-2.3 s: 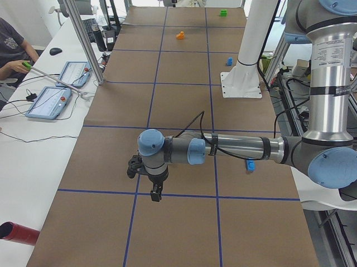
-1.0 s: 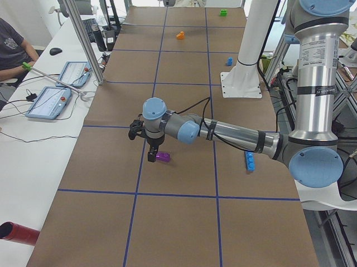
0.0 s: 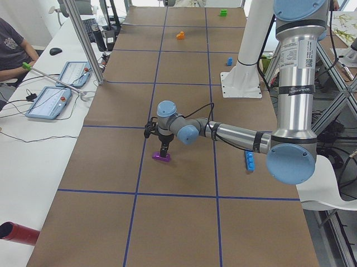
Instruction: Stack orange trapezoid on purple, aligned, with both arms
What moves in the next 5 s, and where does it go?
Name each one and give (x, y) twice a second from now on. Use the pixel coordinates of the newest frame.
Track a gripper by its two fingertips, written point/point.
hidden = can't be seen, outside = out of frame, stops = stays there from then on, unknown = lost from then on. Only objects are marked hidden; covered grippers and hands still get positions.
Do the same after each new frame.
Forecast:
purple trapezoid block: (161, 157) (161, 155) (162, 153) (162, 151) (160, 124) (159, 96) (160, 82) (163, 80) stops
robot's left gripper: (164, 157)/(168, 144) (161, 162)/(165, 149) (160, 163)/(163, 153) (162, 154)/(163, 149) (152, 126)/(154, 121) (152, 95)/(155, 92) (158, 80)/(161, 77) (162, 81)/(165, 79) (163, 81)/(168, 78) (154, 75)/(163, 70) (146, 70)/(155, 63)
robot's right gripper: (167, 6)/(167, 2) (167, 6)/(167, 3) (167, 7)/(167, 3) (167, 7)/(167, 3) (167, 7)/(167, 3) (166, 7)/(167, 3) (166, 7)/(167, 3) (166, 7)/(167, 3) (166, 7)/(167, 4) (167, 10)/(167, 6) (170, 20)/(171, 16)

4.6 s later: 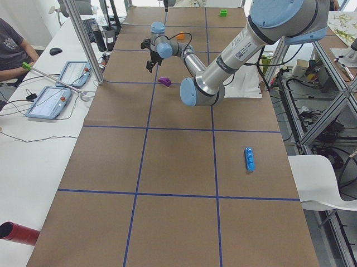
orange trapezoid block: (180, 36) (180, 36) (180, 36) (180, 36) (180, 36) (179, 33) (173, 30) (162, 36) (157, 45) (161, 59) (165, 68)
robot's left gripper: (151, 73)/(160, 67) (147, 71)/(155, 64) (146, 74)/(154, 67) (146, 75)/(154, 68) (146, 75)/(154, 68) (147, 76)/(155, 69) (145, 81)/(154, 73) (131, 98)/(141, 91) (119, 128)/(130, 117) (119, 149)/(131, 137) (121, 152)/(133, 140)
robot's right gripper: (167, 12)/(167, 8) (172, 24)/(173, 19) (177, 33)/(178, 28) (180, 38)/(180, 33) (181, 39)/(181, 34) (181, 37)/(181, 36) (174, 30)/(174, 29) (161, 32)/(162, 31) (154, 50)/(156, 48) (159, 65)/(162, 63) (163, 72)/(166, 70)

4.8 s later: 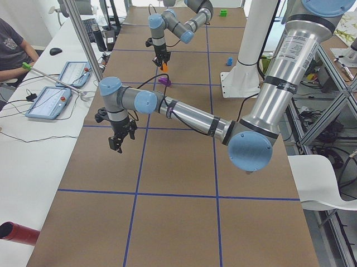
orange trapezoid block: (164, 67) (166, 70) (166, 72) (166, 74) stops
robot's right gripper: (162, 70)/(165, 68) (164, 73)/(168, 71) (165, 75)/(168, 73) (163, 77)/(167, 75) (163, 77)/(167, 75) stops

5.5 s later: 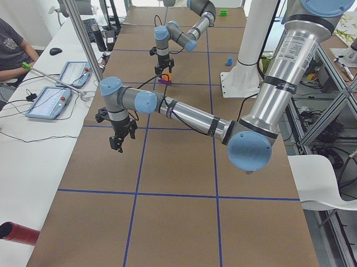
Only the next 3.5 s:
robot's left gripper: (121, 152)/(133, 139) (121, 151)/(133, 139) (121, 155)/(133, 142) (123, 171)/(135, 156) (137, 194)/(148, 176) (142, 197)/(151, 178) stops
robot's right gripper: (161, 78)/(169, 73) (156, 62)/(165, 58) (157, 34)/(164, 29) (163, 14)/(165, 8) (171, 8)/(172, 3) (174, 8)/(175, 3) (176, 9)/(177, 4) (176, 5)/(177, 1)

